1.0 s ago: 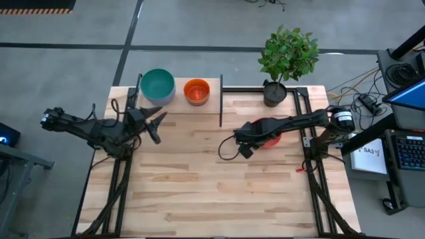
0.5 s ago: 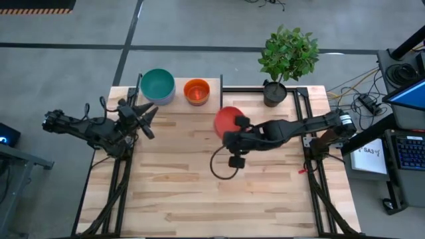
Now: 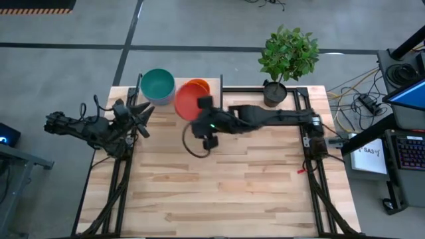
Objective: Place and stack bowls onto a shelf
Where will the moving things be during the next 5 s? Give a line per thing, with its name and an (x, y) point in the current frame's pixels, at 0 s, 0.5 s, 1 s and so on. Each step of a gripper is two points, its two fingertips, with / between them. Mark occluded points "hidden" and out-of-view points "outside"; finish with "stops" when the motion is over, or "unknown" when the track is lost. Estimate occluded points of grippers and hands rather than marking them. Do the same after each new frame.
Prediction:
red bowl: (191, 102) (179, 89) (168, 76) (167, 76) (163, 80) (157, 84) stops
robot's left gripper: (151, 103)/(154, 106) (149, 103)/(151, 107) (145, 103)/(147, 106) (145, 105)/(147, 109) (144, 112)/(144, 116) (145, 112)/(144, 117) (145, 112)/(145, 117) (145, 113)/(145, 117) (149, 116)/(150, 121) (158, 125)/(158, 131) (166, 140)/(165, 144)
robot's right gripper: (196, 122)/(196, 122) (177, 98)/(177, 98) (169, 90)/(169, 90) (169, 94)/(169, 94) (168, 95)/(168, 91) (168, 95)/(168, 90) (165, 84)/(165, 83) (165, 87)/(165, 87) (170, 105)/(170, 105) (210, 131)/(210, 131) (242, 138)/(242, 138)

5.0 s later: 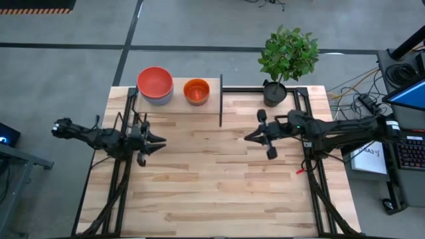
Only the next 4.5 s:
robot's right gripper: (242, 138)/(242, 138) (257, 141)/(257, 141) (268, 142)/(268, 142) (271, 144)/(271, 144) (268, 146)/(268, 146) stops

